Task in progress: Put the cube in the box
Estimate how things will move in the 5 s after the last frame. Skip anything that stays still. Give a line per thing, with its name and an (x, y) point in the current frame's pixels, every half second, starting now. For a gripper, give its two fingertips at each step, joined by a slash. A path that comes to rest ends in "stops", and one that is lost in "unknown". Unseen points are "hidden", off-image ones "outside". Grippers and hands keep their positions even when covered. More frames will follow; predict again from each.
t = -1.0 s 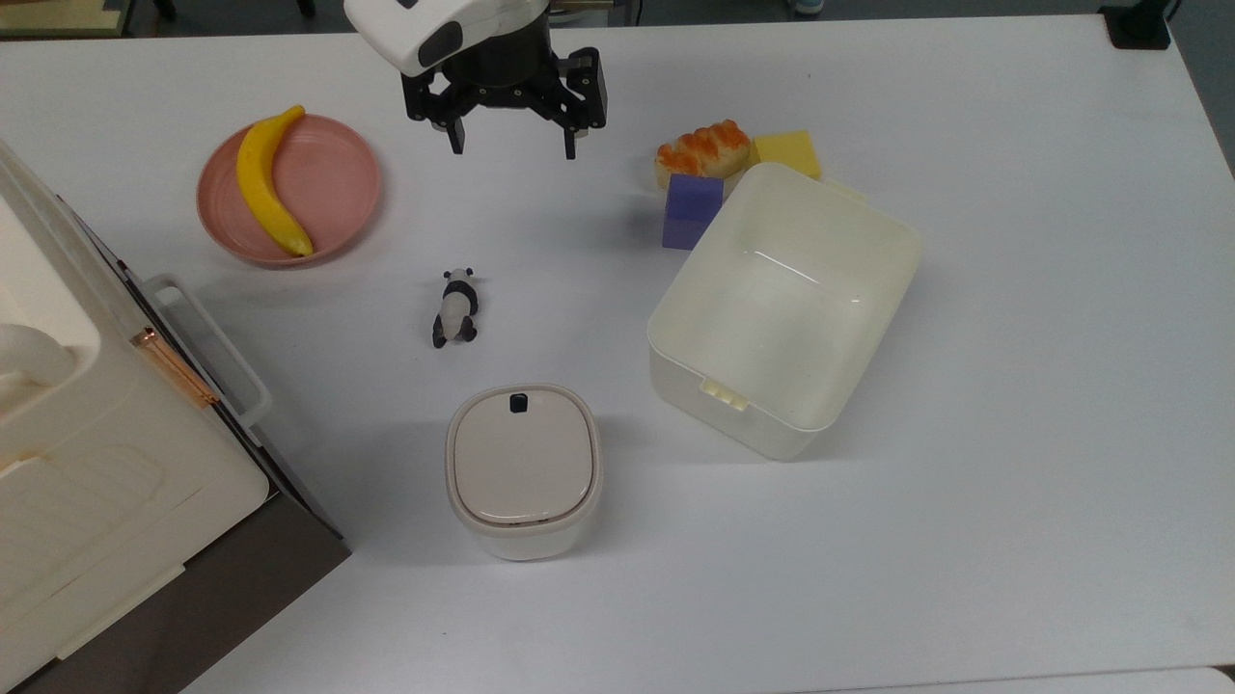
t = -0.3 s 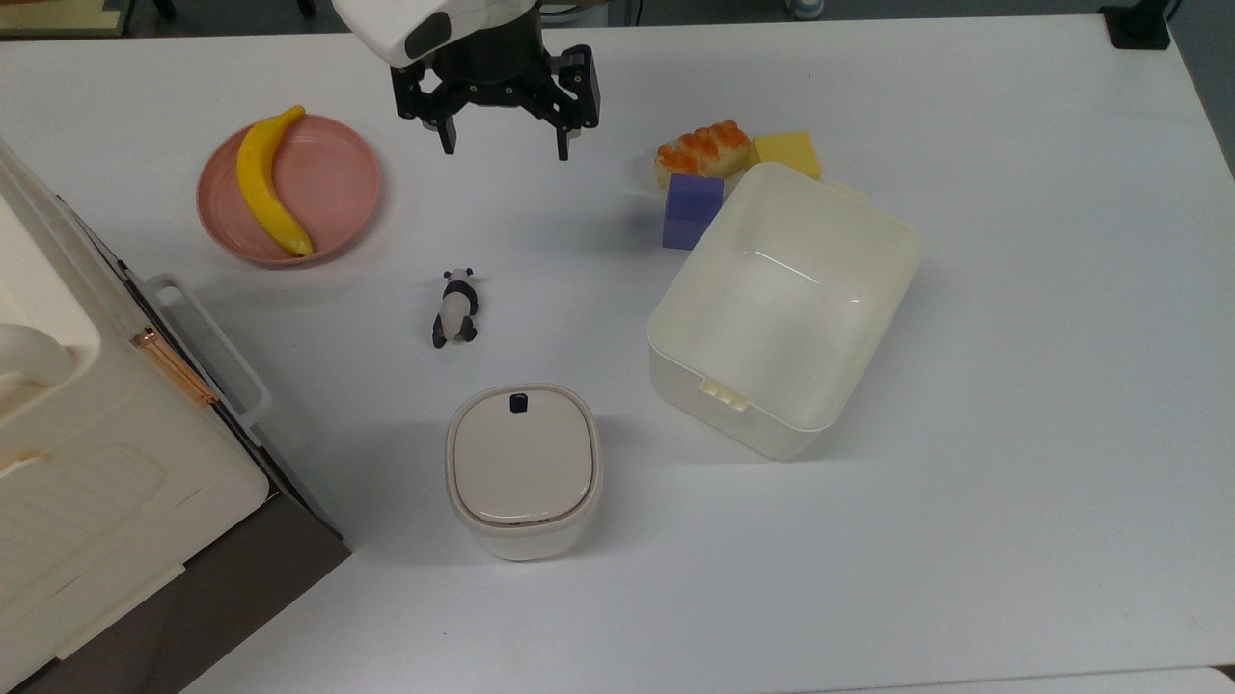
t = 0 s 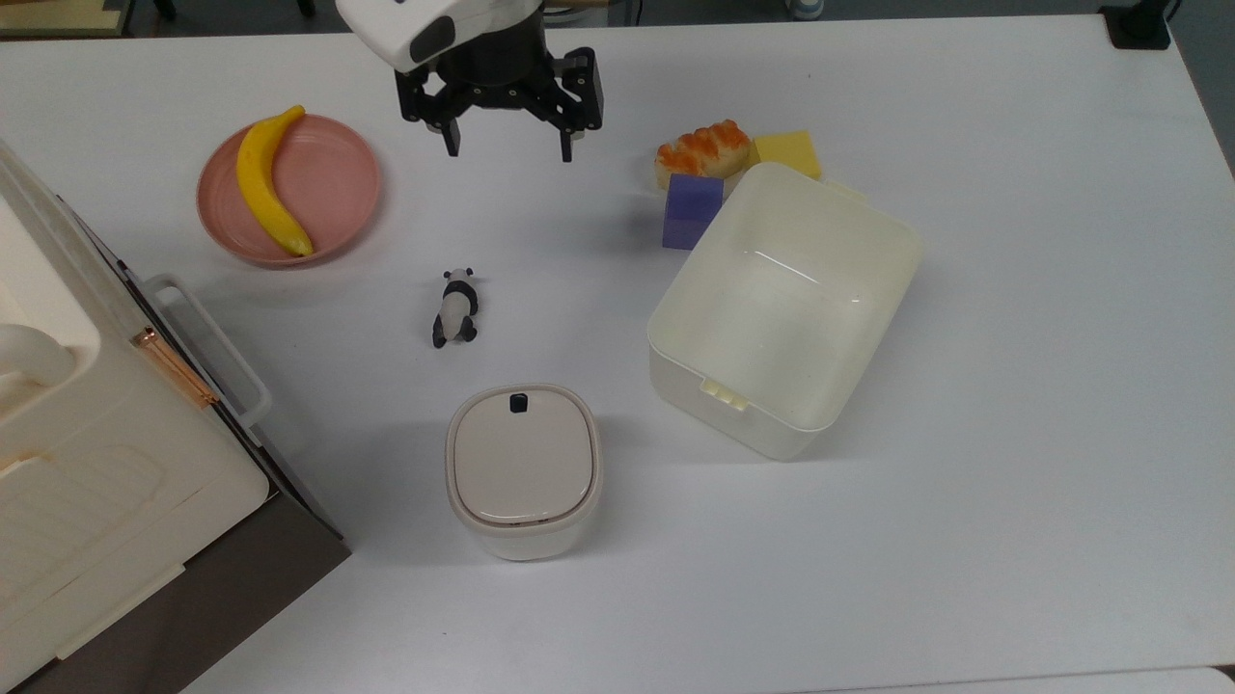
purple cube: (693, 212) (693, 212) (693, 212) (693, 212) (693, 212) (696, 206) (640, 177) (696, 232) (768, 284) (784, 313) (768, 353)
translucent cream plastic box: (783, 310) (783, 310) (783, 310) (783, 310) (783, 310) (783, 310) (783, 310) (805, 314) (832, 316) (849, 316) (849, 316)
gripper: (460, 150)/(564, 153) (524, 160)/(621, 151) (592, 160)/(678, 134) (614, 191)/(695, 167) (652, 215)/(726, 189) (680, 218)/(728, 199) (607, 178)/(653, 158) (660, 242)/(715, 221) (750, 284)/(804, 266) (753, 281)/(845, 250) (652, 242)/(749, 231)

